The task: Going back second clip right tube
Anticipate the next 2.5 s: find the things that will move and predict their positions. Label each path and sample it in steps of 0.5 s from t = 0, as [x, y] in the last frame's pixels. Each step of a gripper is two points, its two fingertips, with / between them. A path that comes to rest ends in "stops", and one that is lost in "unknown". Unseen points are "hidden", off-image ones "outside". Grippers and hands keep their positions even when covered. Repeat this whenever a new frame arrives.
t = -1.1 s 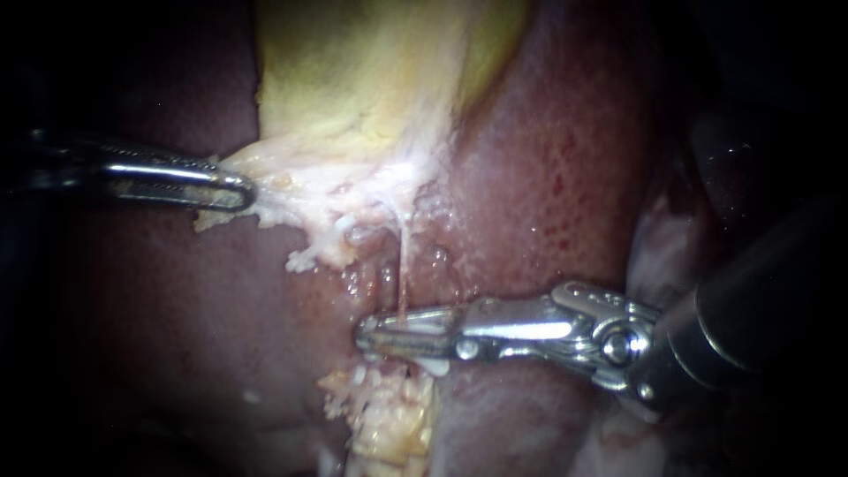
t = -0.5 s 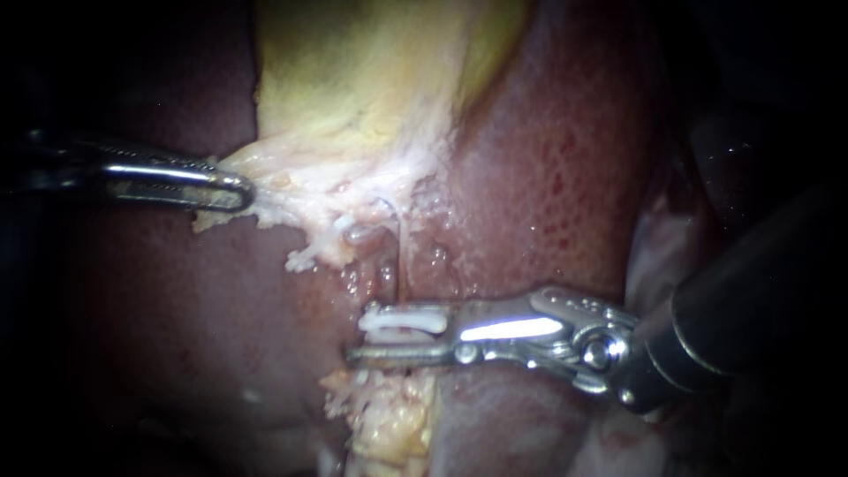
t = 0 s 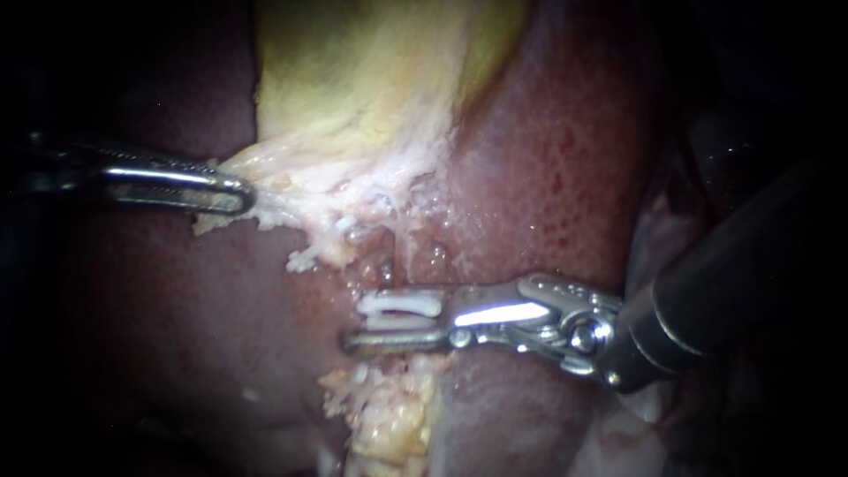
left gripper: [254, 197]/[252, 205] [252, 198]/[249, 206] [248, 199]/[246, 207] [242, 200]/[240, 208] stops
right gripper: [362, 295]/[344, 343] [368, 289]/[349, 337] [379, 285]/[363, 339] [396, 285]/[388, 351] [458, 235]/[456, 314] [488, 232]/[488, 316]

